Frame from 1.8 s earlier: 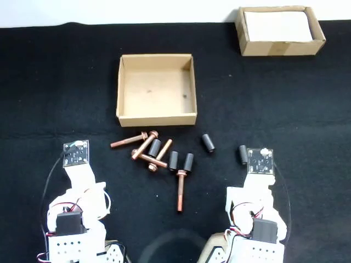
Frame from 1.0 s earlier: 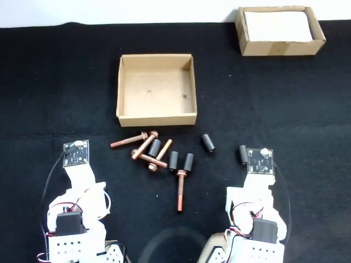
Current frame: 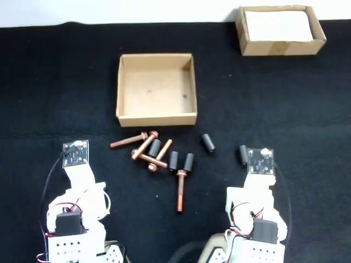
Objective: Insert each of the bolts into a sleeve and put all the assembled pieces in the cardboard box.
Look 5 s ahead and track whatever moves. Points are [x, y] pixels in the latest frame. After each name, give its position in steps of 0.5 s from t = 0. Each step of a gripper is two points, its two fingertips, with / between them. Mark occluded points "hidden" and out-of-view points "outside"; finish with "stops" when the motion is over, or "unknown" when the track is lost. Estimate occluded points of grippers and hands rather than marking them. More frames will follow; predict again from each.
left gripper: [86, 175]/[90, 175] [86, 175]/[90, 175] [86, 175]/[90, 175] [81, 172]/[85, 172] [77, 165]/[82, 165] [80, 163]/[84, 163] [82, 166]/[87, 165] [86, 167]/[90, 166] [91, 165]/[95, 163] [95, 163]/[100, 161] [95, 163]/[99, 161]
right gripper: [247, 181]/[252, 181] [247, 181]/[252, 181] [247, 181]/[252, 181] [247, 181]/[252, 181] [247, 181]/[252, 181] [245, 176]/[250, 176] [242, 167]/[247, 168] [239, 160]/[246, 161] [238, 155]/[248, 155] [237, 150]/[250, 149] [236, 154]/[252, 153]

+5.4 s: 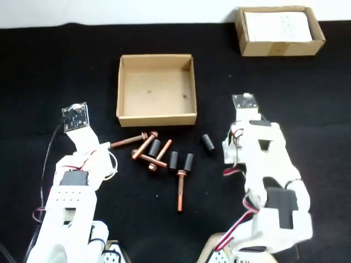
left gripper: [94, 163]/[98, 161] [93, 163]/[97, 161] [93, 163]/[97, 162] [93, 164]/[97, 162] [93, 164]/[97, 162] [93, 164]/[97, 162] [93, 164]/[97, 162] [93, 164]/[98, 162] [98, 159]/[104, 159] [109, 147]/[118, 152] [121, 134]/[131, 145]
right gripper: [235, 158]/[253, 156] [242, 156]/[259, 155] [240, 159]/[257, 158] [235, 170]/[252, 167] [234, 169]/[251, 165] [232, 167]/[249, 162] [232, 166]/[247, 161] [238, 163]/[249, 160] [247, 163]/[258, 162] [260, 171]/[271, 172] [273, 179]/[283, 182]

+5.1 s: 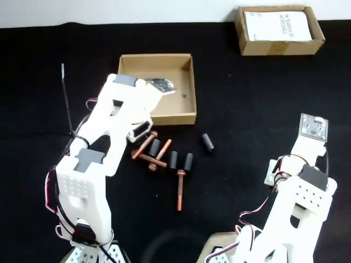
black sleeve: hidden hidden hidden hidden [236, 165] [219, 149] [207, 137] hidden hidden hidden hidden
copper bolt: hidden [129, 140] hidden hidden [137, 145] [157, 125] [187, 112] [211, 117] [213, 117] [211, 118] [208, 123]
left gripper: [123, 131]/[133, 144] [126, 131]/[135, 145] [130, 135]/[134, 142] [136, 128]/[140, 134] [132, 136]/[140, 141] [150, 118]/[160, 121] [181, 103]/[193, 106] [208, 107]/[220, 113] [211, 107]/[222, 112] [208, 108]/[220, 113] [204, 114]/[215, 119]
right gripper: [276, 180]/[286, 184] [276, 180]/[286, 184] [276, 180]/[286, 184] [269, 169]/[280, 171] [236, 166]/[250, 166] [211, 149]/[226, 147] [199, 138]/[213, 136] [199, 140]/[213, 138] stops

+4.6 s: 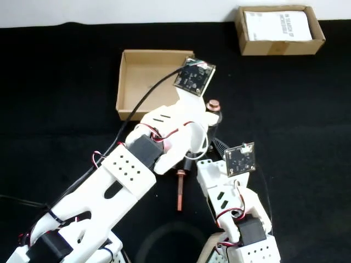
open shallow cardboard box: [157, 85] [157, 85] [157, 85] [157, 85] [155, 85] [152, 86] [146, 86] [128, 86] [126, 89] stops
black sleeve: hidden hidden [207, 141] [211, 128] hidden hidden hidden hidden hidden hidden [142, 84]
copper bolt: [211, 118] [207, 124] [205, 140] [210, 134] hidden hidden hidden hidden hidden hidden [148, 84]
left gripper: [207, 108]/[219, 113] [203, 115]/[214, 121] [198, 127]/[216, 139] [136, 118]/[156, 124] [91, 123]/[107, 125] [67, 142]/[77, 143] [47, 157]/[53, 158] stops
right gripper: [199, 140]/[213, 138] [199, 140]/[213, 138] [199, 141]/[213, 139] [202, 127]/[218, 126] [198, 113]/[211, 111] [189, 102]/[195, 96] [177, 96]/[178, 87] [156, 104]/[157, 95] [150, 105]/[149, 93] [140, 102]/[141, 85] [165, 104]/[176, 92]

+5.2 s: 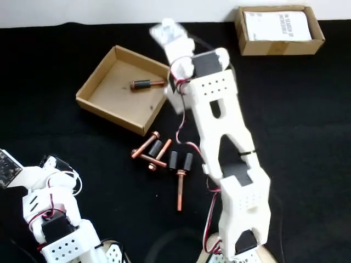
black sleeve: [142, 84] [143, 90] [149, 100] [154, 104] [154, 104] [154, 104] [154, 104] [154, 104] [154, 104] hidden hidden
copper bolt: [148, 84] [148, 89] [152, 99] [155, 103] [155, 103] [155, 103] [155, 103] [155, 103] [155, 103] hidden hidden
black sleeve: hidden [208, 142] [208, 142] hidden hidden hidden hidden [278, 156] [281, 167] [287, 167] [287, 167]
left gripper: [48, 156]/[54, 157] [52, 155]/[57, 156] [55, 155]/[61, 155] [55, 155]/[61, 155] [57, 155]/[62, 155] [69, 155]/[74, 156] [97, 156]/[103, 157] [110, 164]/[116, 165] [128, 158]/[139, 163] [138, 145]/[153, 153] [138, 141]/[152, 151]
right gripper: [179, 105]/[195, 96] [195, 140]/[213, 133] [200, 146]/[215, 139] [203, 147]/[213, 142] [207, 127]/[218, 123] [219, 127]/[231, 123] [244, 157]/[256, 155] [270, 157]/[284, 160] [274, 165]/[286, 171] [280, 164]/[293, 171] [280, 164]/[293, 171]

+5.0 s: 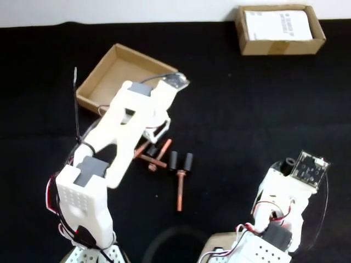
black sleeve: [287, 167] [287, 167] [287, 167] [287, 167] [274, 162] [240, 155] [213, 150] [198, 146] stops
copper bolt: [145, 145] [145, 145] [144, 145] [143, 144] hidden [156, 123] [167, 120] [185, 115] [191, 116] [197, 117] [201, 117]
left gripper: [138, 141]/[152, 151] [137, 139]/[149, 150] [138, 140]/[149, 149] [140, 140]/[148, 146] [144, 133]/[150, 138] [148, 122]/[158, 127] [161, 111]/[173, 116] [179, 102]/[191, 106] [186, 104]/[198, 108] [193, 106]/[205, 110] [197, 107]/[210, 111]
right gripper: [280, 164]/[293, 171] [280, 164]/[293, 171] [280, 164]/[293, 171] [280, 164]/[293, 171] [267, 160]/[280, 165] [232, 155]/[247, 157] [206, 151]/[220, 152] [190, 147]/[205, 146] stops

